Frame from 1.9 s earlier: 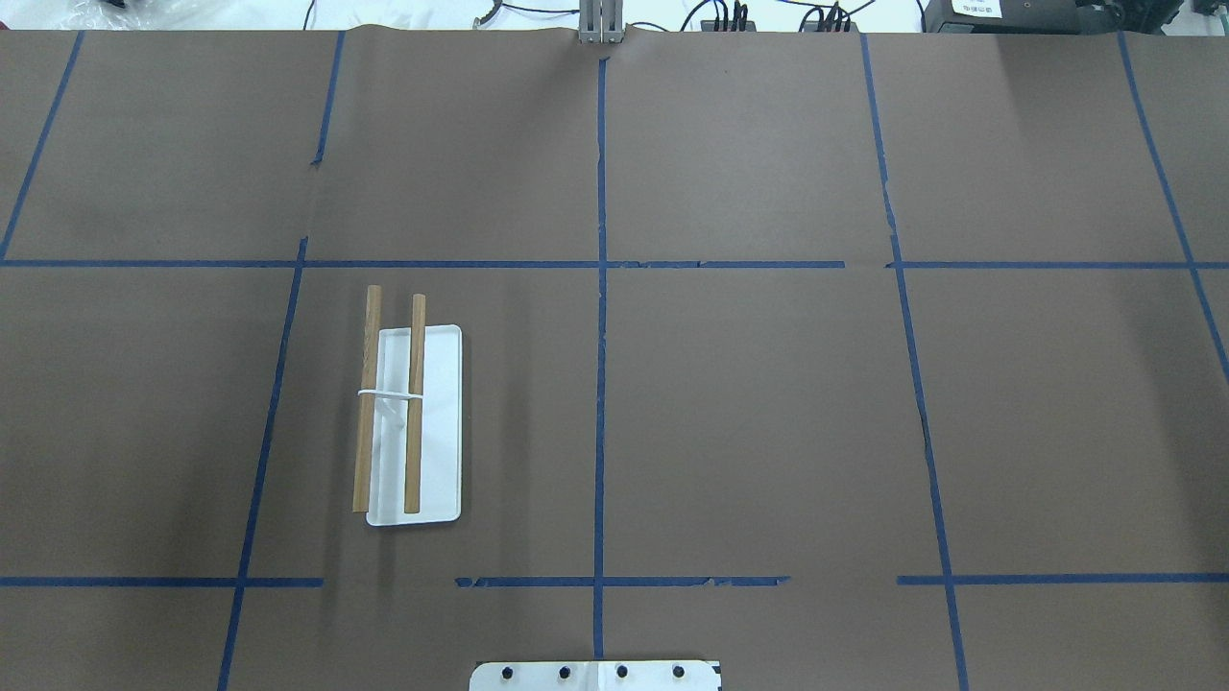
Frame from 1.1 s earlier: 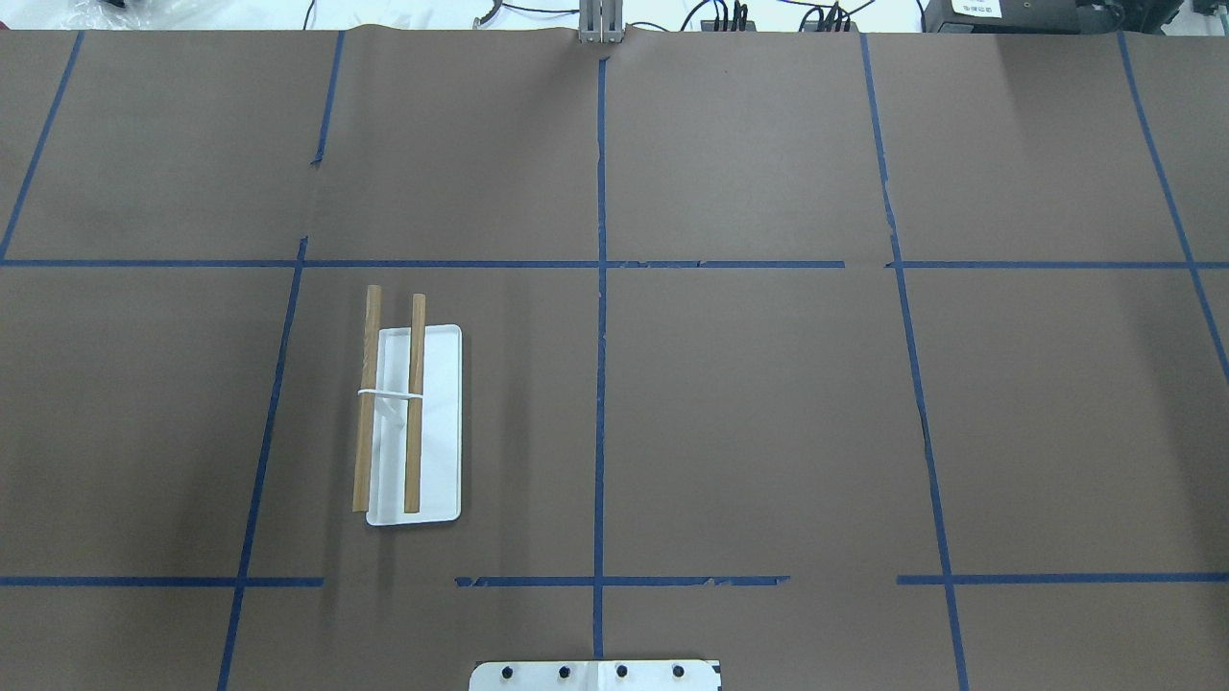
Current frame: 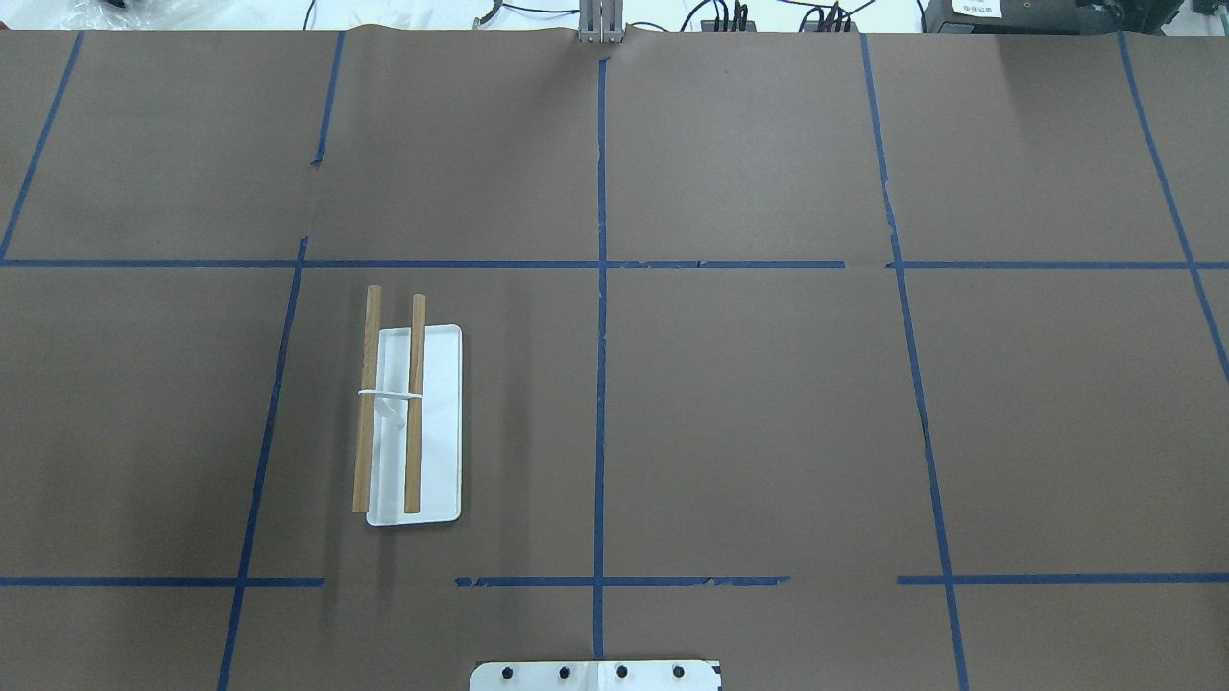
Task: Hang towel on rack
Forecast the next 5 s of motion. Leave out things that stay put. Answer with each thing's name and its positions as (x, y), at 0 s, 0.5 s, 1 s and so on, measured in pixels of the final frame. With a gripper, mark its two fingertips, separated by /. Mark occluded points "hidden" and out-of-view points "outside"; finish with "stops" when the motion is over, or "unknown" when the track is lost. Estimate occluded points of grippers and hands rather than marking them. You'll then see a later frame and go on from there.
purple towel: hidden hidden hidden hidden hidden hidden hidden hidden (1156, 151) (965, 131) (812, 195)
robot's left gripper: outside outside outside outside outside outside outside outside outside outside (11, 130)/(69, 121)
robot's right gripper: outside outside outside outside outside outside outside outside outside (952, 79)/(957, 78) (738, 164)/(743, 163)

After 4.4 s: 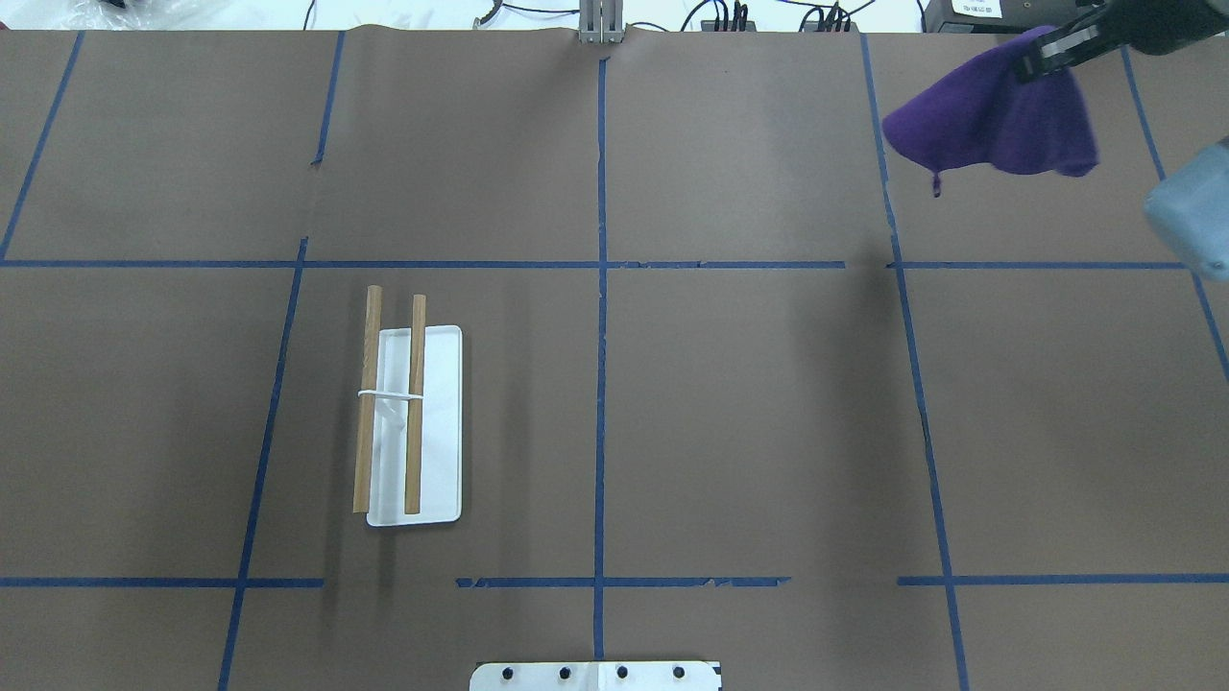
purple towel: (999, 117) (845, 181) (692, 246) (578, 286) (578, 255) (578, 224) (587, 217) (598, 217) (601, 219) (603, 224) (592, 230)
robot's left gripper: outside outside/(42, 129) (111, 125)/(153, 96) (281, 123)/(311, 59) (435, 192)/(468, 123) (481, 220)/(515, 146) (526, 245)/(563, 173) (543, 236)/(570, 184) (558, 213)/(559, 211) stops
robot's right gripper: (1009, 68)/(1014, 66) (778, 141)/(783, 140) (633, 240)/(638, 239) (578, 244)/(583, 242) (563, 223)/(568, 223) (586, 177)/(591, 177) (597, 160)/(602, 160) (601, 164)/(606, 164) (601, 164)/(607, 164) (596, 163)/(609, 165) (599, 174)/(668, 184)

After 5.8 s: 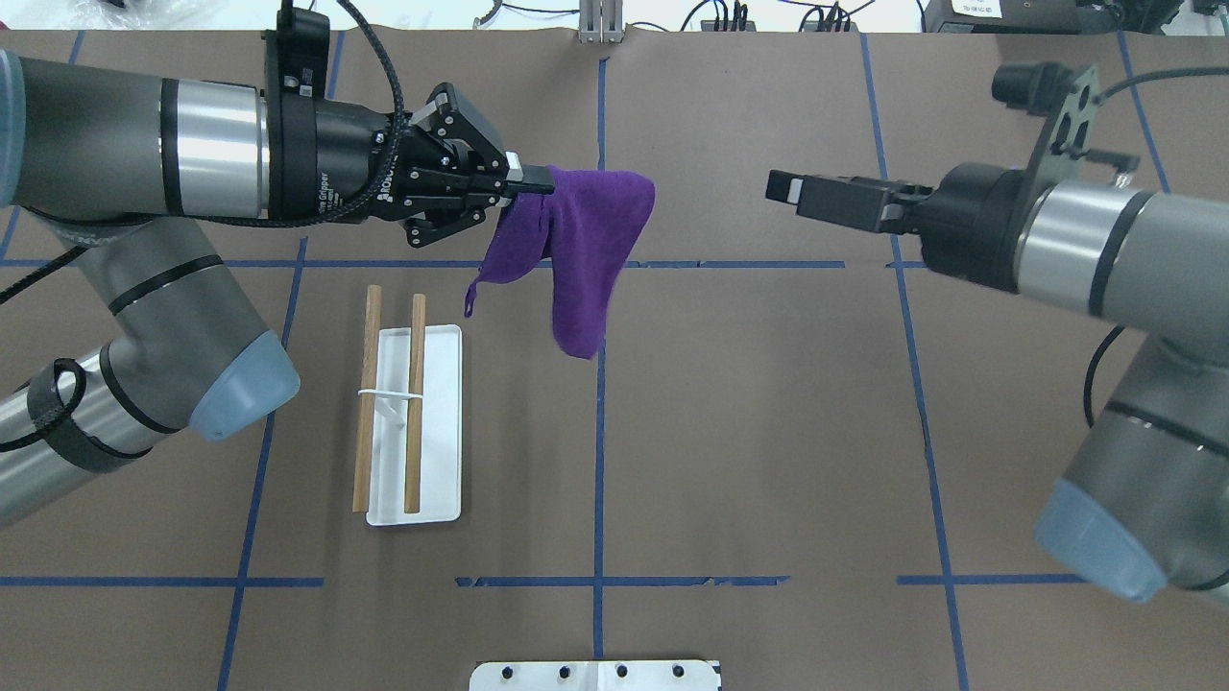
purple towel: (574, 240) (576, 245) (578, 250) (554, 287) (517, 322) (409, 351) (381, 349) (390, 353) (402, 359) stops
robot's left gripper: (550, 182)/(551, 180) (551, 134)/(553, 133) (574, 186)/(576, 185) (552, 249)/(554, 248) (489, 309)/(491, 309) (359, 319)/(361, 318) (300, 312)/(302, 312) (308, 324)/(322, 322) (268, 331)/(346, 321) (194, 268)/(289, 269) (96, 225)/(198, 243)
robot's right gripper: (769, 176)/(831, 181) (950, 86)/(1017, 95) (1046, 87)/(1128, 92) (1130, 151)/(1224, 145) (1205, 205)/outside outside outside (1225, 229)/outside (1226, 230)/outside outside outside

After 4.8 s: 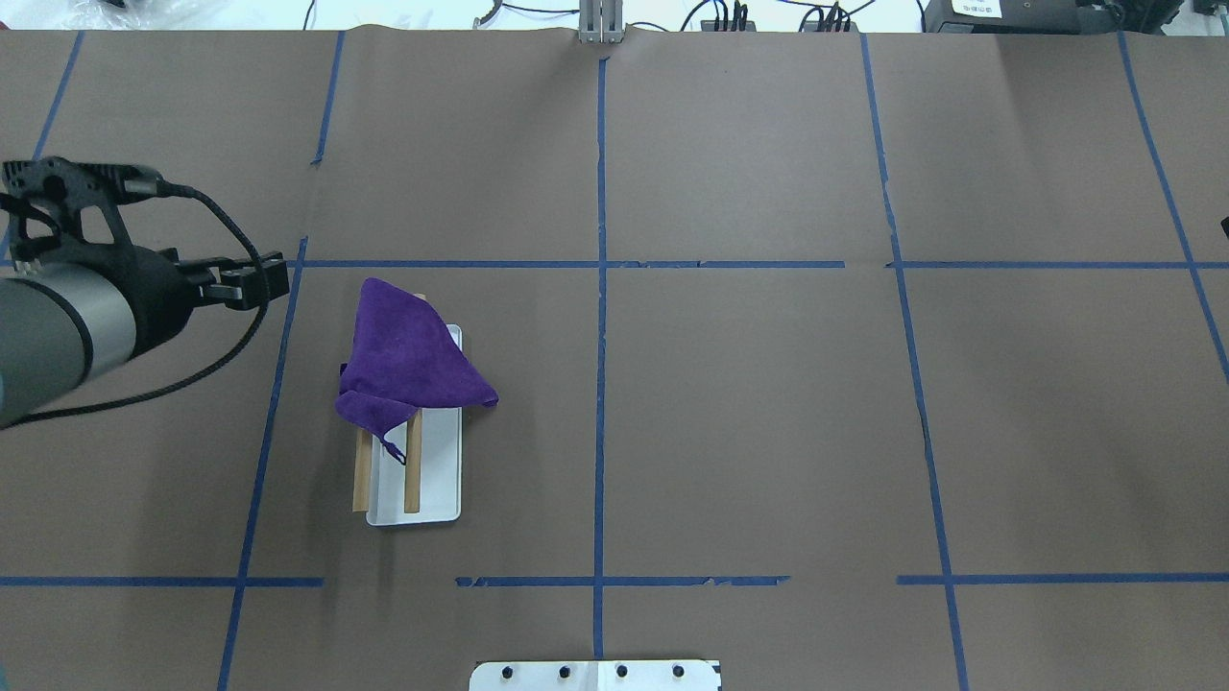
robot's left gripper: (132, 232)/(232, 245) (15, 177)/(120, 203) outside outside outside outside outside outside stops

